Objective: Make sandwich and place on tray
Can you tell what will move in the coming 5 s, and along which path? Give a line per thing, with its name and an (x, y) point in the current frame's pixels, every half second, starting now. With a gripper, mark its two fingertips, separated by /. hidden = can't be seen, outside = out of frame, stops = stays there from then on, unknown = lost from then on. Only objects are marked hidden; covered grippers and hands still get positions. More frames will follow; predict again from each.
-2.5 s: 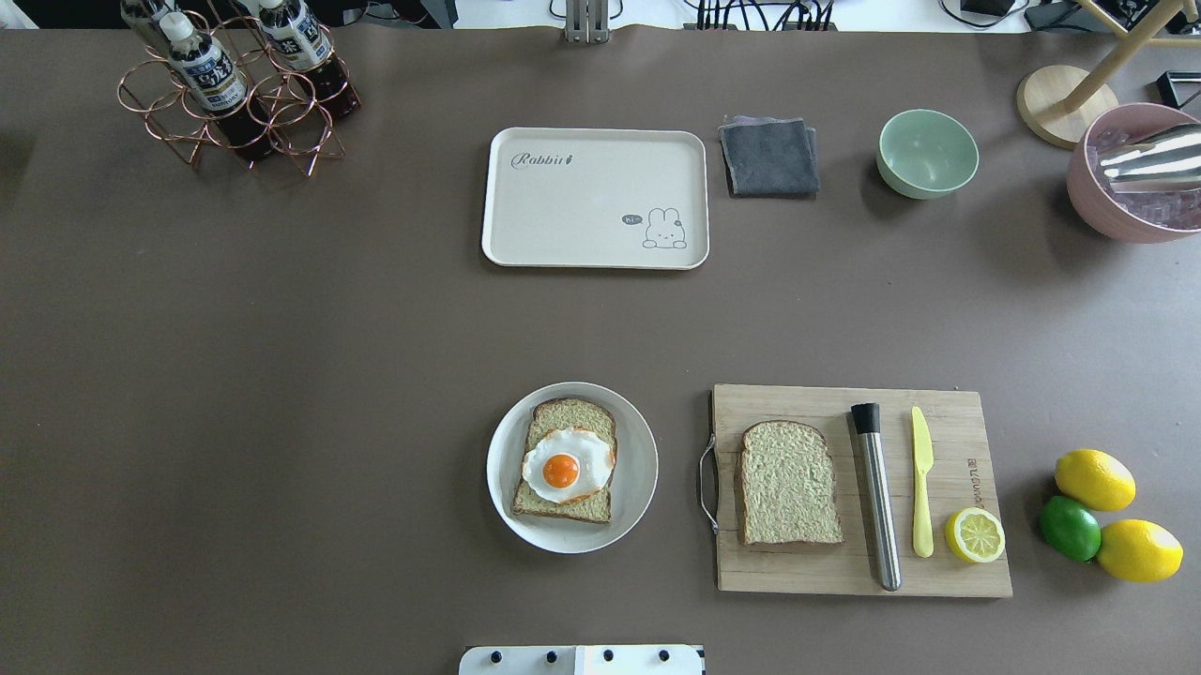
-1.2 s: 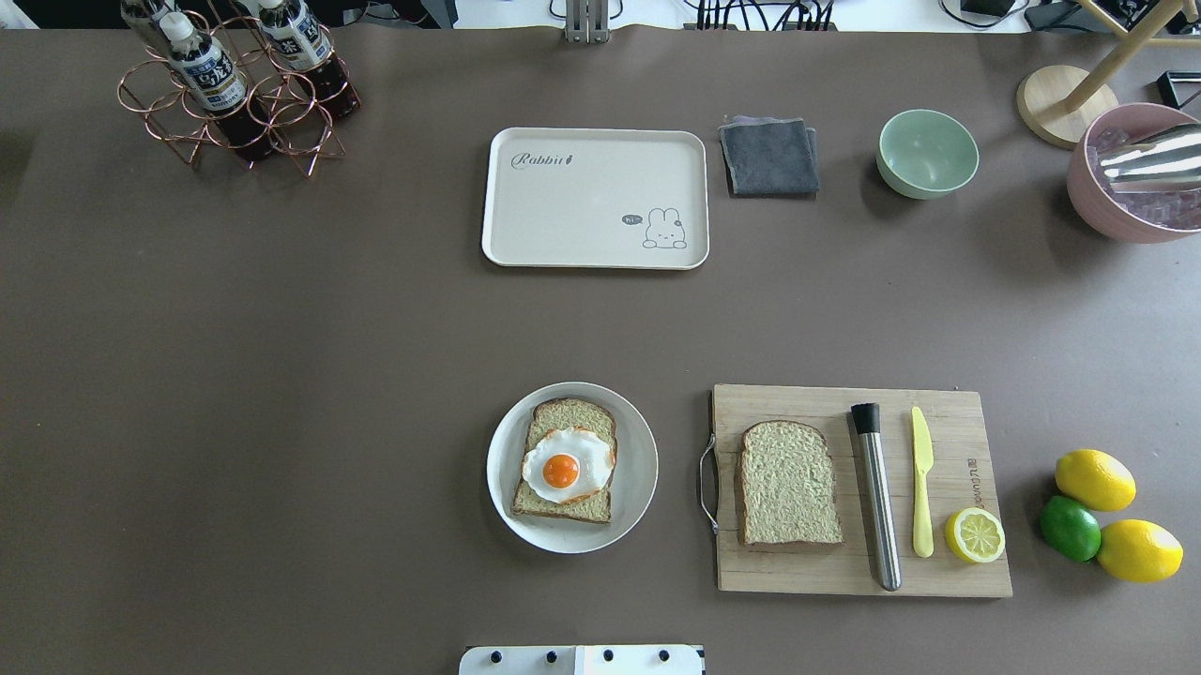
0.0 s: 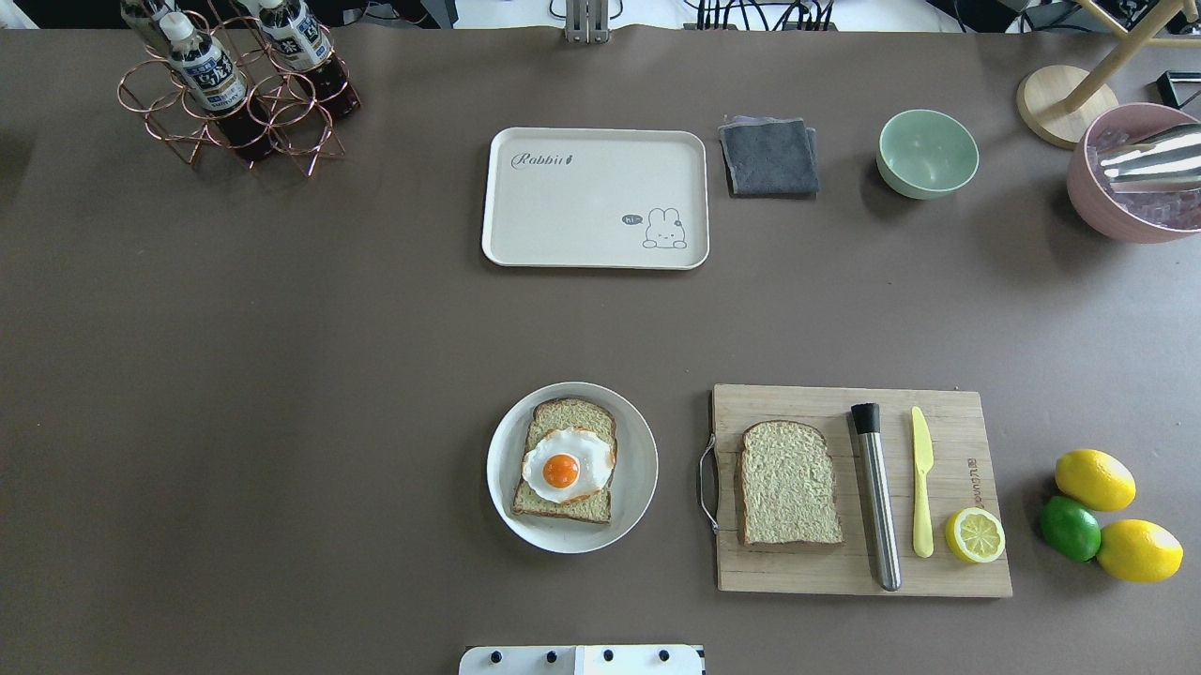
robot's right gripper: outside outside outside outside outside outside outside outside (1018, 243)/(1086, 246) (874, 319)/(945, 319) (810, 393)/(881, 389)

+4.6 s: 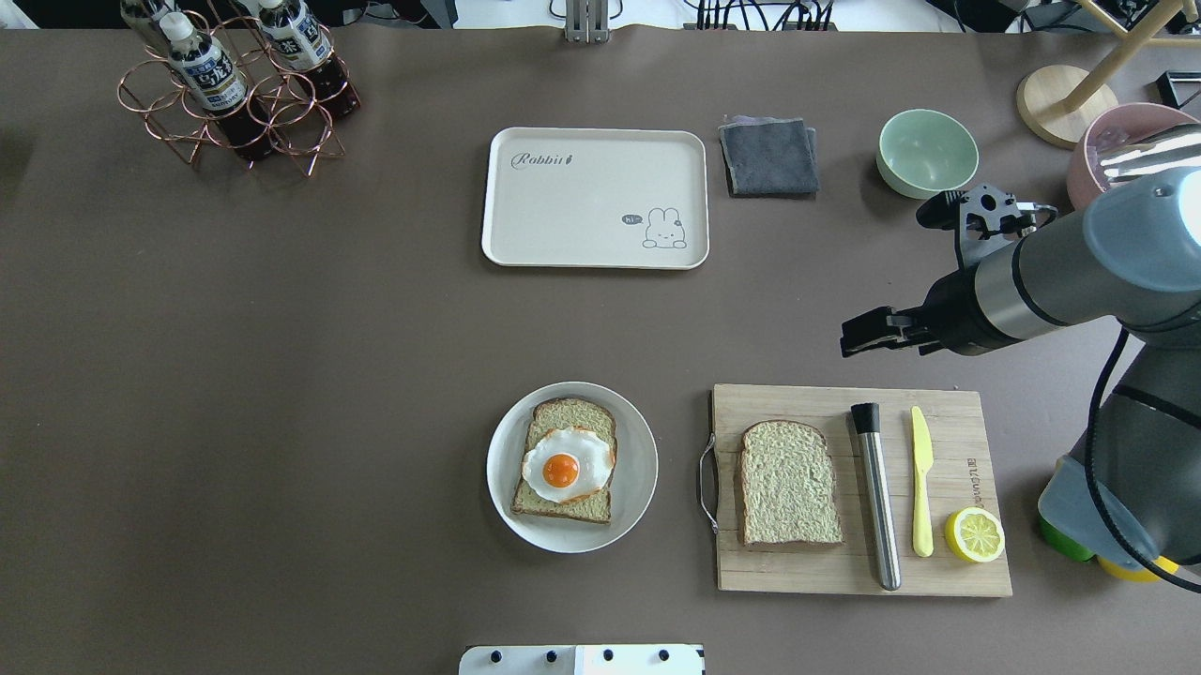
plain bread slice: (788, 484) (788, 484) (788, 484) (788, 484) (788, 484) (789, 484) (793, 484) (797, 473) (775, 443) (713, 417) (629, 411)
robot's right gripper: (847, 345)/(918, 343) (797, 411)/(868, 408) (777, 454)/(839, 450) (795, 478)/(849, 473) (787, 488)/(840, 485) (788, 492)/(840, 488) (798, 497)/(823, 495) (808, 489)/(816, 488) (806, 458)/(815, 458) (731, 419)/(739, 419) (637, 424)/(645, 424)

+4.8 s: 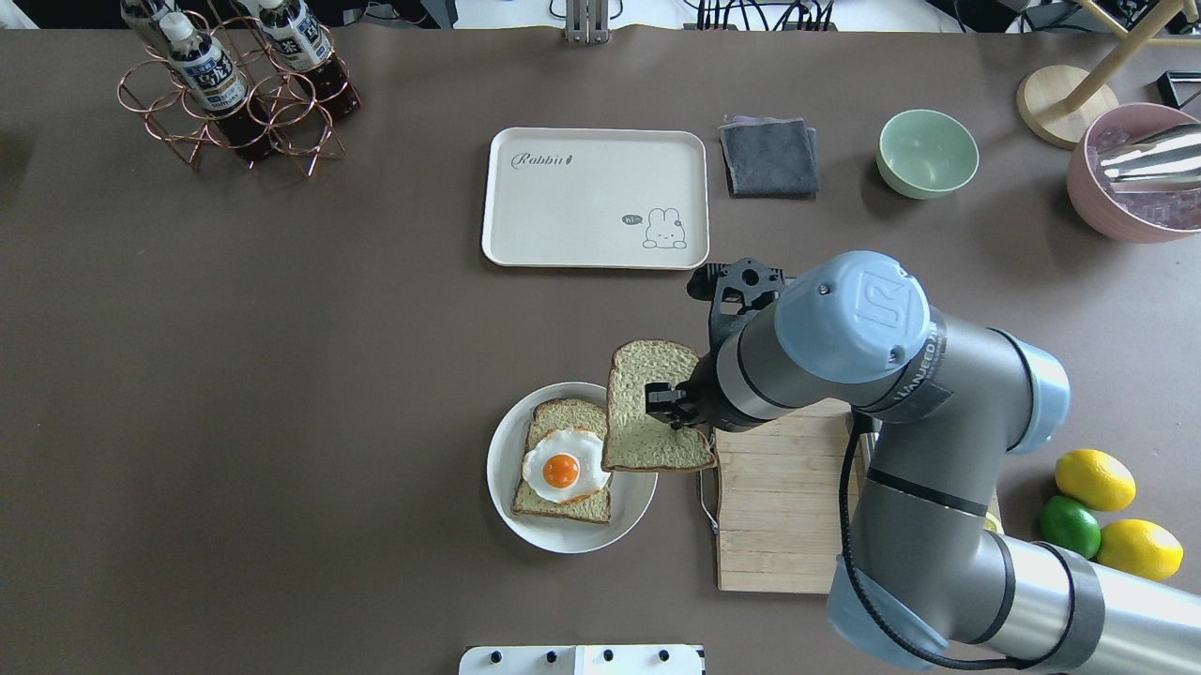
plain bread slice: (657, 407) (593, 416) (575, 423) (577, 440) (575, 452) (568, 458) stops
robot's left gripper: outside outside outside outside outside outside outside outside outside outside (147, 175)/(217, 191)
robot's right gripper: (676, 419)/(683, 420) (608, 429)/(616, 429) (591, 432)/(599, 432) (593, 448)/(601, 448) (594, 465)/(602, 464) (587, 467)/(595, 467) (584, 468)/(599, 467) (562, 459)/(621, 455) (571, 415)/(648, 416) (620, 354)/(698, 361) (685, 284)/(764, 294)

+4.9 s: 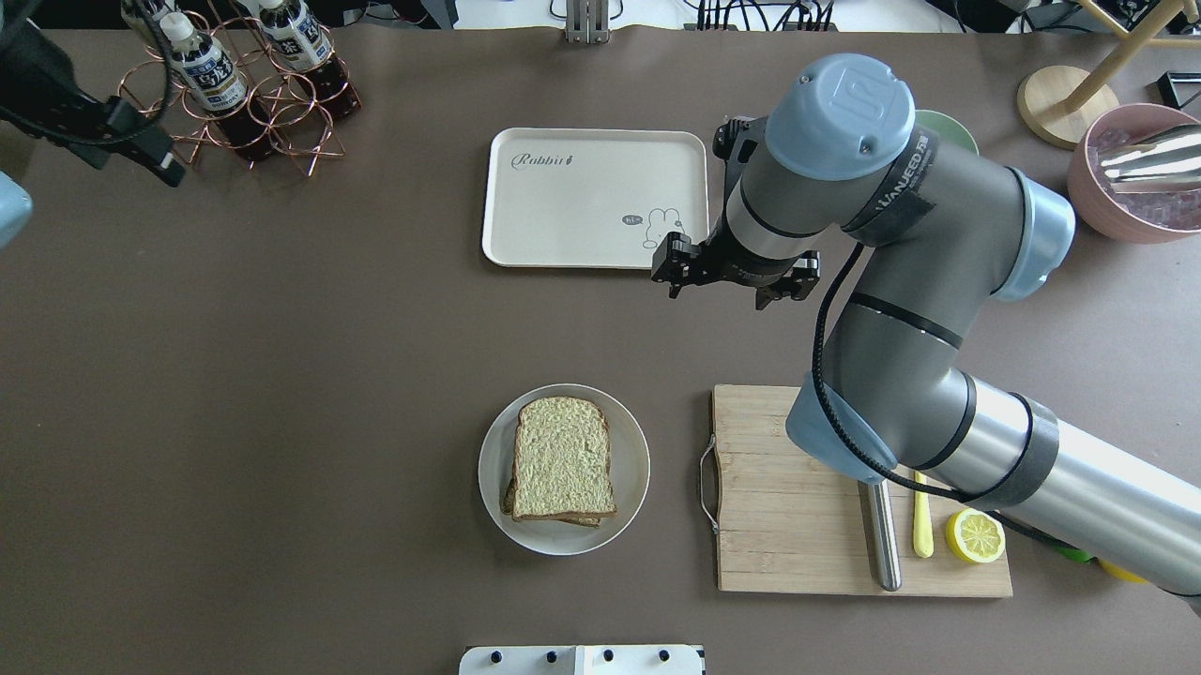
robot's left gripper: (104, 162)/(174, 179) (319, 227)/(388, 257) (405, 261)/(474, 290) (438, 253)/(500, 293) (421, 284)/(488, 310) (447, 347)/(517, 361) (454, 401)/(524, 413) (433, 419)/(494, 433) (468, 457)/(509, 466) (477, 457)/(510, 465) (480, 450)/(503, 455)
robot's right gripper: (672, 292)/(751, 302) (730, 262)/(808, 271) (742, 248)/(821, 258) (762, 223)/(842, 235) (864, 206)/(945, 214) (1053, 205)/(1137, 204) (1146, 210)/outside (1156, 212)/outside (1161, 213)/outside stops

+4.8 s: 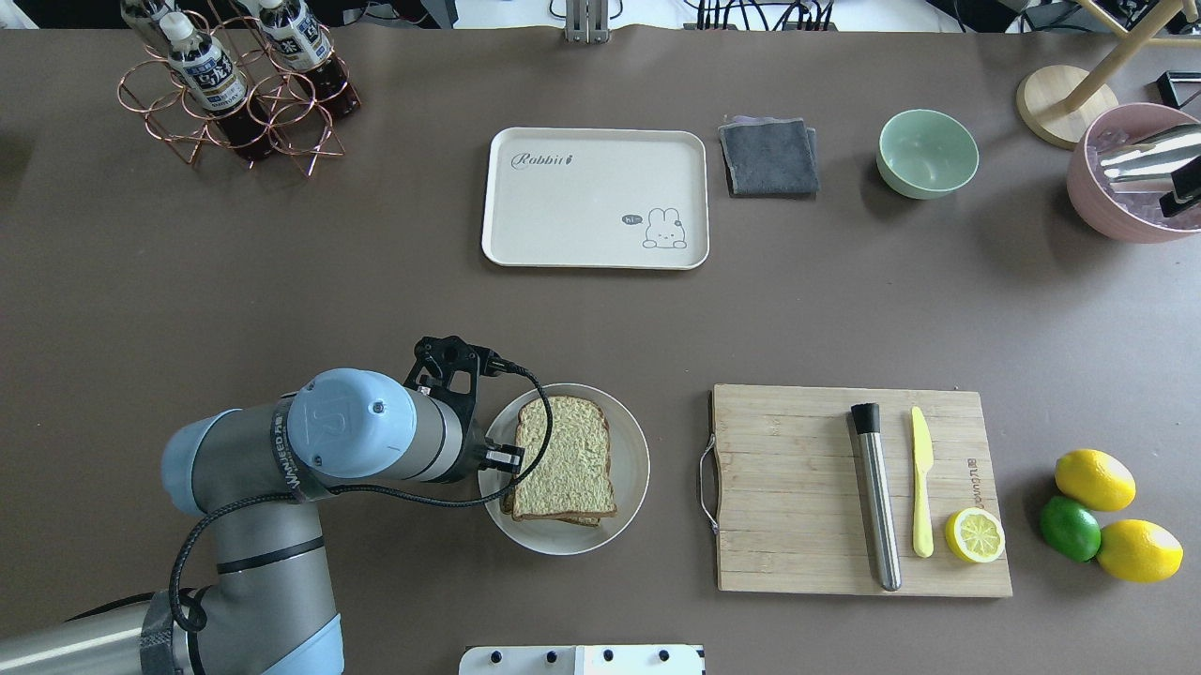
plain bread slice: (561, 459) (563, 459) (564, 459) (565, 456) (565, 447) (566, 443) (569, 450) (571, 446) (582, 431) (593, 409) (609, 357)
round white plate: (563, 469) (564, 469) (564, 469) (564, 466) (561, 458) (561, 453) (568, 460) (573, 458) (580, 444) (591, 423) (608, 372)
bread slice with egg topping: (557, 463) (558, 463) (559, 463) (559, 460) (556, 452) (557, 448) (562, 456) (566, 454) (575, 440) (585, 419) (604, 369)
robot's left gripper: (480, 453)/(506, 459) (480, 450)/(500, 454) (480, 454)/(500, 458) (490, 456)/(493, 456) (489, 441)/(492, 442) (484, 431)/(487, 432) (493, 440)/(496, 441) (502, 442)/(505, 442) (504, 428)/(507, 428) (513, 412)/(515, 412) (528, 370)/(531, 370)
robot's right gripper: (1166, 209)/outside (1169, 210)/outside (1175, 210)/outside (1176, 209)/outside (1180, 204)/outside (1199, 199)/outside outside outside stops

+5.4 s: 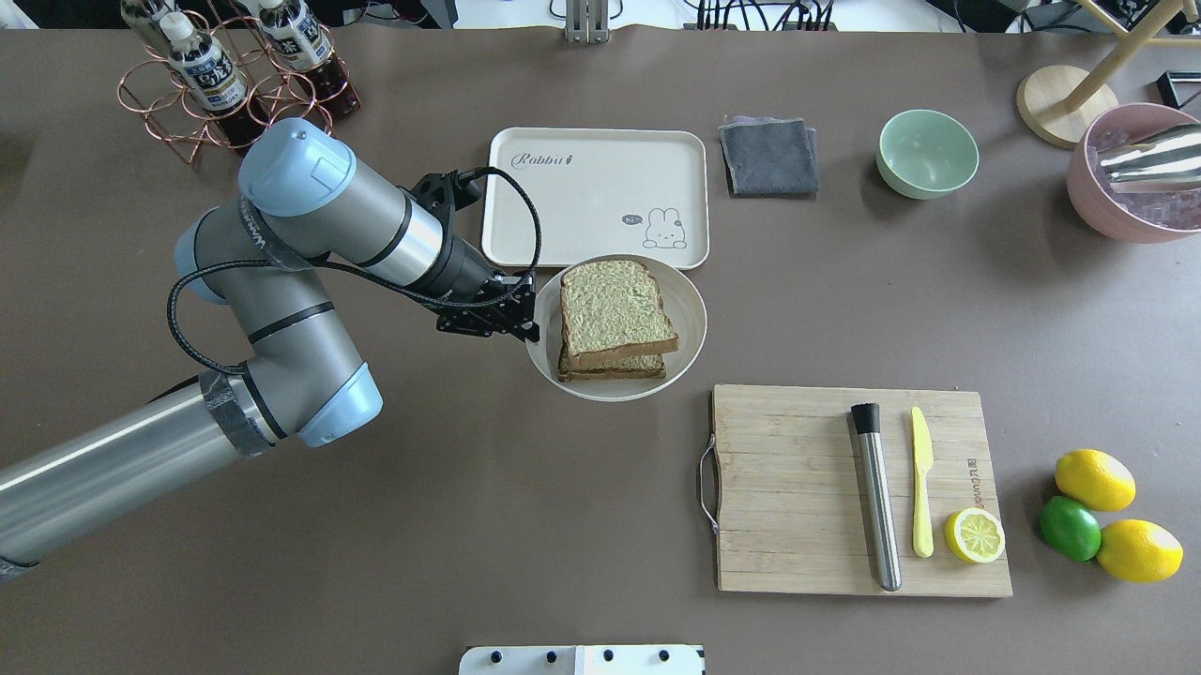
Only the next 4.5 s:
plain bread slice: (616, 311) (605, 260) (601, 206) (608, 179) (613, 165) (603, 161) (605, 167) (606, 174) stops
round white plate: (616, 328) (605, 275) (601, 219) (608, 190) (615, 174) (603, 171) (602, 177) (602, 183) stops
bread slice with egg topping: (612, 326) (603, 275) (600, 221) (607, 194) (612, 180) (601, 176) (601, 182) (602, 188) stops
robot's left gripper: (535, 335)/(537, 334) (527, 291)/(529, 290) (524, 236)/(526, 235) (534, 212)/(536, 210) (541, 197)/(543, 196) (531, 193)/(534, 191) (531, 196)/(533, 195) (538, 210)/(540, 209) (533, 207)/(539, 204) (494, 208)/(546, 186)

